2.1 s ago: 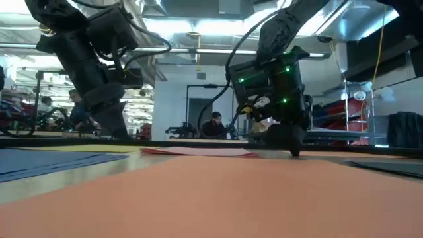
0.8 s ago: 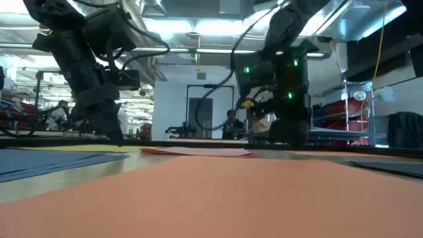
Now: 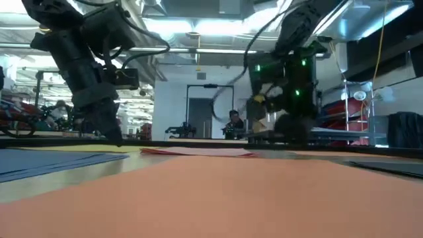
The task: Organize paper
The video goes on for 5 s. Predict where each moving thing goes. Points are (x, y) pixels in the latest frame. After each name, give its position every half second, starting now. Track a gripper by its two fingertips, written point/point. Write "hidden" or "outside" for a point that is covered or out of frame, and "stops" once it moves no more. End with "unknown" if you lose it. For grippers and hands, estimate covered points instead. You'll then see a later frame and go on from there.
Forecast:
orange paper sheet: (341, 154) (341, 154) (335, 154) (330, 154) (324, 154) (322, 151) (323, 142) (310, 147) (288, 165) (265, 182) (256, 189)
right gripper: (299, 148)/(302, 145) (308, 155)/(311, 153) (298, 155)/(301, 154) (287, 156)/(291, 154) (277, 157)/(282, 155) (284, 143)/(288, 142) (275, 100)/(280, 98) outside outside outside outside

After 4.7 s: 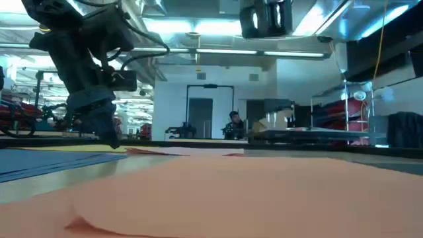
black paper stack: (405, 169) (405, 169) (405, 169) (405, 169) (401, 168) (380, 163) (363, 161) (354, 159) stops
right gripper: outside outside outside outside outside (398, 165)/(404, 163) (359, 160)/(364, 158) (337, 158)/(342, 156) (319, 131)/(324, 130) (383, 146)/(390, 145) (419, 166)/(422, 164)

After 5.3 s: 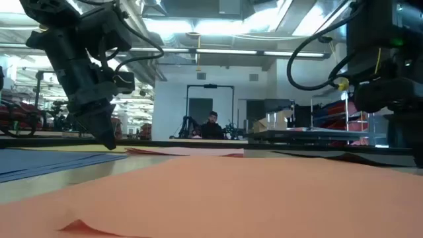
left gripper: (110, 150)/(116, 148) (107, 150)/(112, 148) (107, 150)/(112, 148) (107, 150)/(112, 148) (107, 150)/(112, 148) (107, 150)/(112, 148) (106, 153)/(112, 151) (106, 159)/(113, 157) (105, 166)/(114, 164) (110, 172)/(121, 169) (116, 174)/(128, 170)
right gripper: (420, 169)/(422, 167) (408, 167)/(416, 165) (400, 165)/(407, 163) (392, 163)/(399, 163) (388, 163)/(395, 162) (381, 161)/(387, 160) (364, 155)/(369, 153) outside outside outside outside

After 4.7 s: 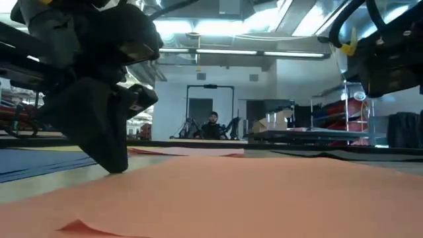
orange paper sheet: (256, 190) (252, 188) (242, 188) (241, 188) (238, 190) (238, 193) (238, 195) (238, 195) (238, 195) (234, 194) (227, 193)
orange paper stack: (238, 193) (238, 193) (238, 193) (238, 193) (237, 194) (237, 195) (237, 196) (237, 196) (237, 196) (233, 196) (227, 194)
left gripper: (114, 173)/(125, 170) (118, 174)/(129, 170) (106, 167)/(116, 163) (137, 154)/(144, 152) (136, 155)/(144, 153) (122, 159)/(130, 156) (105, 162)/(114, 160) (71, 166)/(82, 163) (69, 165)/(81, 163) (71, 168)/(82, 165) (62, 172)/(75, 168)
right gripper: outside (422, 175)/(422, 173) (422, 151)/(422, 148) (287, 138)/(292, 137) (255, 156)/(261, 155) (253, 140)/(259, 138) (254, 122)/(259, 120) outside outside outside outside

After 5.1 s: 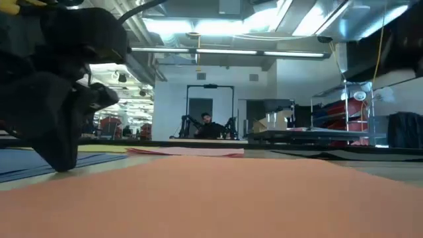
orange paper sheet: (225, 192) (225, 192) (225, 192) (225, 192) (225, 192) (225, 192) (222, 191) (218, 190) (215, 189) (216, 188) (219, 186)
orange paper stack: (225, 194) (225, 194) (225, 194) (225, 194) (225, 194) (225, 194) (222, 193) (218, 192) (215, 192) (216, 191) (219, 188)
left gripper: (60, 172)/(73, 168) (8, 181)/(25, 177) (0, 190)/(15, 186) (2, 190)/(19, 185) (7, 189)/(26, 184) (8, 191)/(29, 184) (34, 185)/(52, 179) (66, 177)/(81, 173) (106, 167)/(116, 164) (129, 162)/(136, 159) (140, 161)/(147, 159)
right gripper: outside outside outside outside outside outside outside (342, 157)/(348, 158) (330, 166)/(336, 167) (327, 166)/(335, 167) (323, 163)/(331, 164)

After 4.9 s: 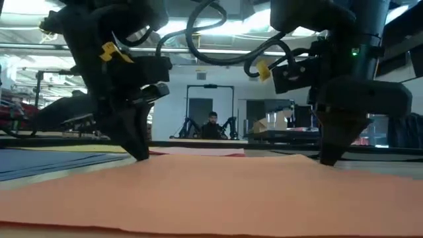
orange paper sheet: (219, 186) (218, 185) (219, 188) (225, 192) (225, 192) (225, 192) (225, 192) (225, 192) (225, 192) (226, 192) (225, 184)
orange paper stack: (219, 188) (218, 188) (219, 190) (225, 194) (225, 194) (225, 194) (225, 194) (225, 194) (225, 194) (226, 194) (225, 189)
left gripper: (140, 161)/(147, 159) (140, 161)/(148, 159) (141, 162)/(149, 159) (130, 165)/(137, 162) (53, 175)/(67, 173) (41, 181)/(58, 178) (31, 186)/(51, 183) (28, 188)/(51, 184) (27, 190)/(50, 186) (28, 192)/(51, 188) (28, 194)/(52, 189)
right gripper: (322, 165)/(330, 166) (328, 154)/(335, 155) (344, 124)/(350, 125) (393, 122)/(402, 122) (422, 149)/(422, 149) outside outside outside outside outside outside

